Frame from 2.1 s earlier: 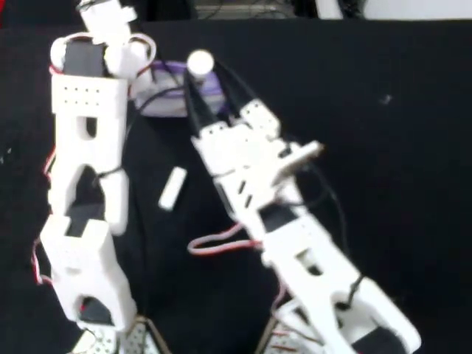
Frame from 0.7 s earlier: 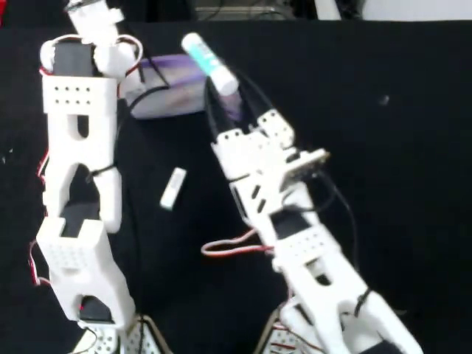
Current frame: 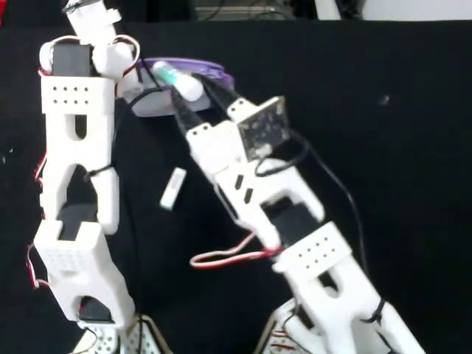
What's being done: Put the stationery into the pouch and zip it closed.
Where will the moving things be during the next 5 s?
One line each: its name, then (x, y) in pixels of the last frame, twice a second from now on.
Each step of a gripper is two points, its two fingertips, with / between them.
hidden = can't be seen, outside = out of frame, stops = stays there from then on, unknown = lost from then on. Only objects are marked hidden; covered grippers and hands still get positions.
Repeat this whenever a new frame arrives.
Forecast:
clear pouch with purple zipper: (179, 87) (178, 85) (177, 84) (98, 82) (17, 91) hidden hidden hidden hidden (0, 118) (0, 118)
teal and white glue stick: (178, 80) (172, 73) hidden hidden hidden hidden hidden hidden hidden hidden hidden
right gripper: (172, 87)/(195, 74) (162, 78)/(184, 68) (162, 69)/(189, 59) (177, 72)/(210, 61) (176, 132)/(206, 115) (179, 199)/(188, 173) (175, 211)/(173, 184) (167, 205)/(163, 177) (168, 203)/(162, 179) (172, 201)/(165, 180) (176, 197)/(166, 183)

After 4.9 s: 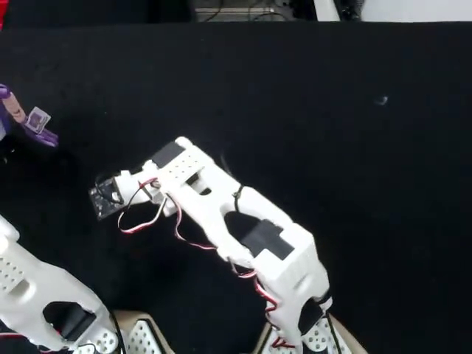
clear pouch with purple zipper: (0, 118) (0, 118) (0, 118) (0, 109) (66, 107) (148, 105) (184, 108) stops
teal and white glue stick: hidden hidden hidden hidden hidden (153, 100) (159, 106) (163, 112) stops
white eraser: hidden hidden hidden (155, 164) (196, 122) (247, 70) (237, 64) (207, 79) (201, 81) hidden (178, 116)
orange and black marker: hidden hidden hidden hidden hidden (171, 121) (174, 125) (177, 129) stops
left gripper: outside outside outside outside outside (135, 88)/(139, 94) (139, 93)/(143, 99) stops
right gripper: (176, 198)/(166, 183) (178, 193)/(166, 186) (178, 191)/(166, 184) (166, 170)/(155, 162) (197, 122)/(199, 115) (239, 67)/(256, 61) (225, 63)/(249, 56) (193, 79)/(218, 72) (188, 80)/(212, 74) (183, 83)/(208, 72) (185, 82)/(216, 64)

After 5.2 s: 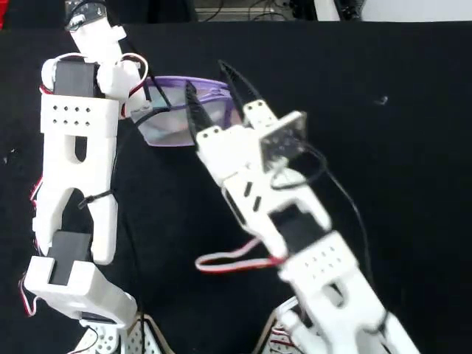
clear pouch with purple zipper: (185, 111) (185, 111) (185, 111) (185, 111) (183, 106) (190, 110) (230, 117) (280, 109) (324, 89) (335, 82) (292, 68)
teal and white glue stick: (161, 112) (161, 112) (161, 112) (161, 112) (161, 116) (168, 128) (203, 134) (249, 133) (296, 114) (305, 110) (287, 101)
white eraser: (178, 116) (176, 116) (176, 116) (176, 116) (166, 114) (162, 119) (204, 128) (260, 126) (288, 87) (299, 78) (266, 70)
orange and black marker: (176, 129) (176, 129) (176, 129) (176, 129) (176, 126) (180, 130) (213, 133) (262, 125) (307, 115) (317, 111) (299, 102)
left gripper: (140, 97)/(145, 103) (140, 97)/(144, 103) (139, 97)/(144, 103) (139, 97)/(144, 103) (132, 80)/(139, 91) (116, 42)/(126, 56) (116, 34)/(127, 43) (125, 40)/(137, 49) (125, 40)/(137, 49) (125, 40)/(137, 49) (120, 39)/(132, 47)
right gripper: (188, 81)/(220, 60) (241, 114)/(274, 103) (229, 119)/(256, 107) (224, 117)/(242, 112) (230, 117)/(245, 112) (261, 103)/(271, 98) (312, 71)/(321, 70) (359, 43)/(368, 43) (394, 27)/(403, 28) (405, 13)/(414, 13) (333, 5)/(342, 5)

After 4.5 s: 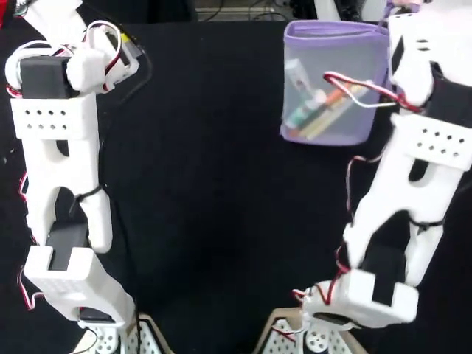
clear pouch with purple zipper: (335, 82) (292, 68) (272, 77) (258, 92) (251, 98) (250, 98) (249, 98) (254, 97) (257, 96) (255, 95) (257, 90)
teal and white glue stick: (305, 110) (287, 101) hidden hidden hidden hidden hidden hidden hidden hidden hidden
white eraser: (299, 78) (266, 70) hidden hidden hidden hidden hidden hidden hidden hidden hidden
orange and black marker: (317, 111) (299, 102) hidden hidden hidden hidden hidden hidden hidden hidden hidden
left gripper: (125, 40)/(137, 49) (120, 39)/(132, 47) (138, 53)/(152, 62) (162, 71)/(179, 81) (184, 86)/(205, 95) (204, 99)/(231, 107) (225, 112)/(257, 119) (227, 88)/(261, 93) (225, 68)/(259, 71) (224, 57)/(258, 57) (227, 59)/(252, 60)
right gripper: (405, 13)/(414, 13) (333, 5)/(342, 5) (302, 14)/(311, 14) (281, 28)/(289, 27) (272, 34)/(280, 33) (270, 34)/(279, 33) (269, 35)/(278, 33) (283, 28)/(292, 27) (288, 26)/(297, 25) (285, 27)/(293, 26) (290, 31)/(299, 30)

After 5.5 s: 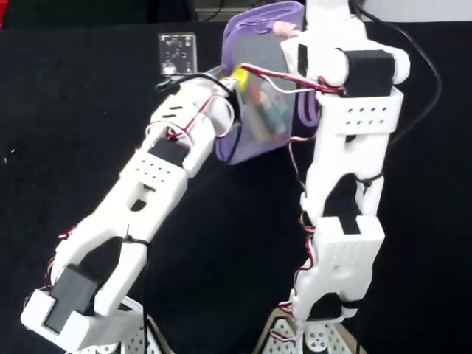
clear pouch with purple zipper: (260, 83) (289, 83) (271, 109) (268, 129) (267, 138) (270, 138) (249, 137) (232, 123) (206, 114) (201, 112) (201, 112)
teal and white glue stick: (273, 112) (282, 116) (265, 133) (262, 145) (252, 150) (255, 150) (243, 151) (245, 150) (227, 129) (222, 124) (222, 124)
white eraser: (275, 98) (283, 102) (271, 122) (268, 138) (263, 143) (265, 142) (253, 144) (249, 136) (228, 114) (223, 108) (223, 108)
orange and black marker: (264, 112) hidden (260, 142) (251, 157) (244, 160) (245, 160) (237, 161) (235, 153) (213, 129) (208, 123) (208, 123)
left gripper: (231, 63)/(245, 68) (262, 87)/(272, 90) (239, 125)/(249, 128) (229, 148)/(241, 151) (220, 153)/(231, 156) (220, 153)/(231, 156) (201, 146)/(227, 154) (136, 113)/(171, 116) (113, 120)/(146, 119) (114, 150)/(119, 151) (109, 187)/(114, 187)
right gripper: (297, 35)/(306, 34) (324, 35)/(333, 35) (328, 72)/(337, 72) (367, 87)/(375, 88) (406, 74)/(415, 76) (419, 72)/(427, 73) (358, 77)/(367, 78) (284, 80)/(299, 75) (297, 115)/(326, 103) (327, 177)/(338, 173) (313, 210)/(322, 207)

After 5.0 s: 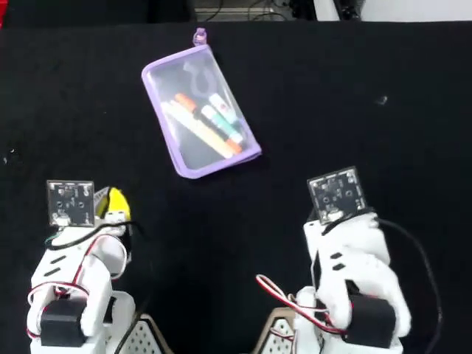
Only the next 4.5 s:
left gripper: (109, 187)/(114, 187) (124, 218)/(128, 220) (114, 226)/(119, 227) stops
right gripper: (313, 210)/(322, 207) (308, 225)/(315, 223) (303, 234)/(311, 232) stops

